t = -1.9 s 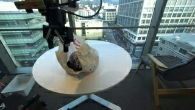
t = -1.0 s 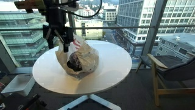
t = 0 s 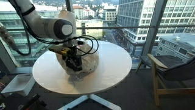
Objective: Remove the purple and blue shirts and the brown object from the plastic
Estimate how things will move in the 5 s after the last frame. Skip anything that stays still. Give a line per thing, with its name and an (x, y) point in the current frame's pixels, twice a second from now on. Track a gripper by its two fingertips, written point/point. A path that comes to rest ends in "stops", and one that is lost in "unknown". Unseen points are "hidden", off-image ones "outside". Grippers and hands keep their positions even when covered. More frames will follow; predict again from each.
white and red plastic bag: (78, 57) (78, 56) (78, 57) (78, 58) (78, 57) (77, 55) (78, 51) (77, 51) (77, 54) stops
purple patterned shirt: (77, 60) (78, 60) (78, 61) (78, 62) (77, 62) (77, 58) (75, 43) (77, 41) (90, 47) (109, 42) (117, 46)
dark blue shirt: (74, 65) (73, 64) (73, 64) (72, 64) (72, 62) (70, 56) (63, 43) (62, 42) (74, 47) (93, 43) (105, 49)
gripper: (77, 70)/(68, 67) (87, 61)/(79, 58) (87, 63)/(80, 59) (86, 65)/(83, 64) (80, 65)/(79, 64) (80, 58)/(79, 57) (74, 39)/(73, 38) (72, 40)/(70, 39) (90, 44)/(89, 44) (107, 31)/(106, 32) (119, 37)/(117, 37)

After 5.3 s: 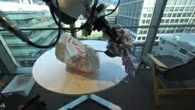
white and red plastic bag: (78, 54) (78, 54) (78, 55) (78, 55) (79, 55) (79, 55) (79, 55) (79, 57) (79, 59) (77, 60) (78, 60)
purple patterned shirt: (121, 48) (117, 55) (115, 56) (112, 58) (110, 59) stops
dark blue shirt: (111, 53) (109, 57) (106, 57) (103, 57) (101, 57) stops
gripper: (120, 43)/(119, 43) (116, 52)/(115, 52) (113, 52)/(112, 51) (106, 60)/(105, 59) (104, 54)/(99, 51) (100, 47)/(94, 47) (94, 45)/(86, 46) (94, 46)/(86, 46) (86, 59)/(79, 57) (75, 70)/(69, 65) (73, 67)/(67, 62)

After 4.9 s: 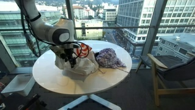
gripper: (72, 68)/(66, 62) (82, 69)/(75, 66) (90, 62)/(83, 58) (87, 54)/(81, 50) (84, 53)/(78, 49) (83, 57)/(77, 52) (84, 62)/(78, 57) (75, 65)/(69, 58) (75, 68)/(70, 61) (80, 67)/(74, 61) (86, 60)/(79, 55)

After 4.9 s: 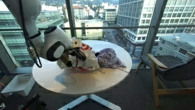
white and red plastic bag: (79, 57) (81, 55) (83, 54) (81, 54) (79, 54) stops
gripper: (85, 61)/(79, 56) (94, 51)/(87, 47) (100, 39)/(93, 36) (101, 32)/(93, 28) (101, 32)/(94, 28) (87, 20)/(79, 20) (79, 27)/(70, 24) (80, 47)/(72, 41) (80, 57)/(73, 51) (82, 54)/(75, 48) (83, 49)/(77, 42)

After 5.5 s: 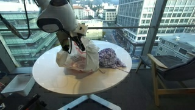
white and red plastic bag: (79, 54) (79, 54) (79, 54) (80, 54) (82, 55) (83, 55) (84, 55) (84, 55) (84, 54) (85, 53) (85, 47)
gripper: (83, 50)/(79, 43) (78, 58)/(75, 50) (80, 62)/(77, 54) (87, 64)/(83, 57) (89, 63)/(84, 57) (94, 61)/(87, 57) (95, 61)/(89, 57) (93, 60)/(87, 57) (91, 60)/(88, 58) (92, 59)/(91, 58) (92, 52)/(90, 51)

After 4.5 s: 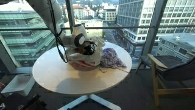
white and red plastic bag: (86, 53) (85, 47) stops
brown object with black strap: hidden hidden (88, 47) (88, 41) (83, 33) (72, 25) (62, 33) (50, 47) (52, 55) (54, 63) (55, 68)
gripper: (93, 58)/(91, 57) (91, 52)/(89, 51) (91, 50)/(89, 50) (91, 42)/(88, 42) (86, 33)/(83, 32) (75, 24)/(73, 24) (65, 32)/(62, 32) (52, 46)/(48, 45) (55, 59)/(52, 58) (55, 65)/(51, 64) (60, 62)/(50, 61)

